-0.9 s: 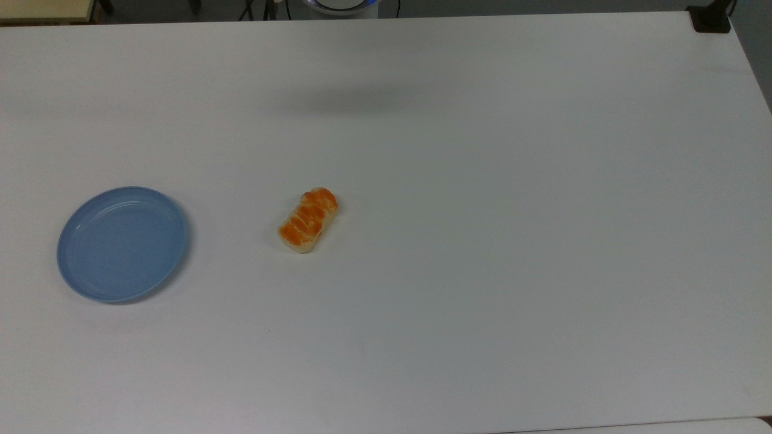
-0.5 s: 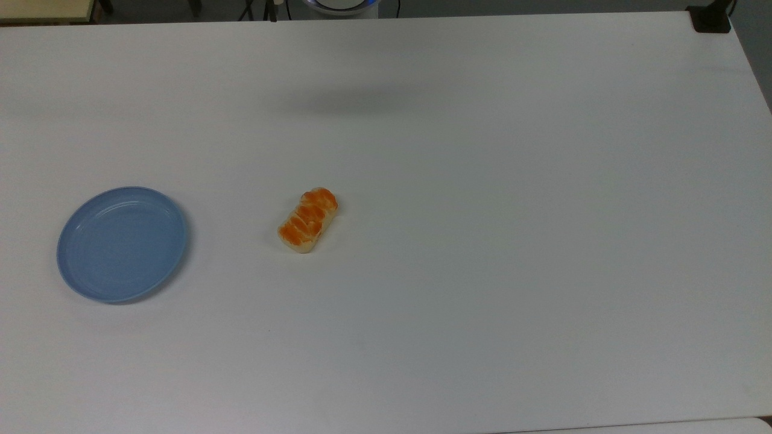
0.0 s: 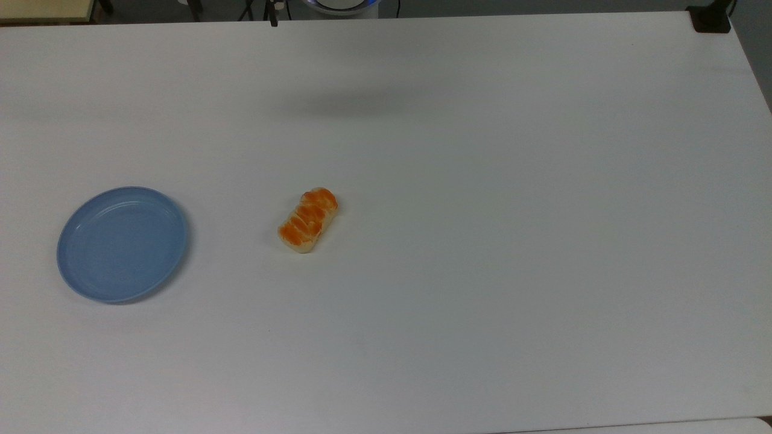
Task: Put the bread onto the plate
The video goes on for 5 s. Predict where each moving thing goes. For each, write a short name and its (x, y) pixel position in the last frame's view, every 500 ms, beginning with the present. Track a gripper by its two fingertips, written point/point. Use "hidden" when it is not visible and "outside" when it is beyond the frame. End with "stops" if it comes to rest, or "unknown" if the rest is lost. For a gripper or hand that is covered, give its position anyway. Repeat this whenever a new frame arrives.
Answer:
golden bread roll: (309, 219) (309, 219) (309, 219) (309, 219) (309, 219) (309, 219) (309, 219) (309, 219) (309, 219) (306, 218) (276, 216)
black two-finger gripper: (197, 20)/(274, 25) (197, 20)/(274, 25) (198, 22)/(275, 27) (197, 21)/(274, 26) (191, 16)/(269, 21) (196, 38)/(273, 43) (223, 119)/(292, 129) (260, 177)/(319, 195) (277, 199)/(329, 220) (291, 208)/(323, 224) (267, 204)/(293, 218)

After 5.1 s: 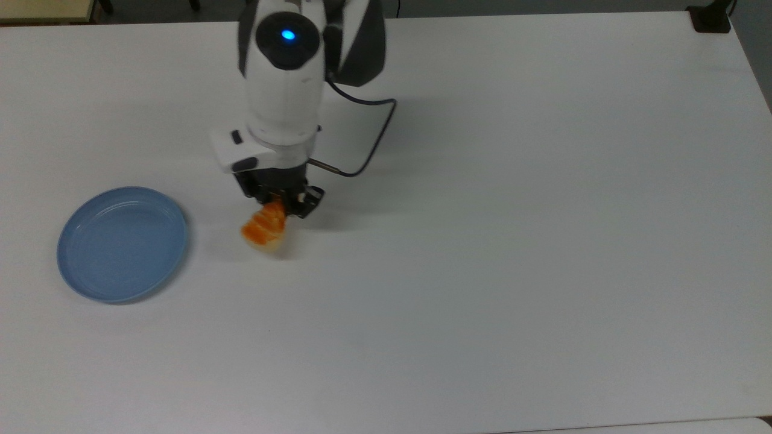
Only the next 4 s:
golden bread roll: (270, 216) (150, 179) (122, 202) (117, 223) (123, 230) stops
black two-finger gripper: (262, 204)/(287, 217) (137, 166)/(168, 178) (109, 191)/(138, 203) (97, 214)/(134, 223) (76, 215)/(132, 224) (64, 148)/(128, 166) (107, 53)/(171, 78) (194, 17)/(266, 33) (223, 23)/(299, 30)

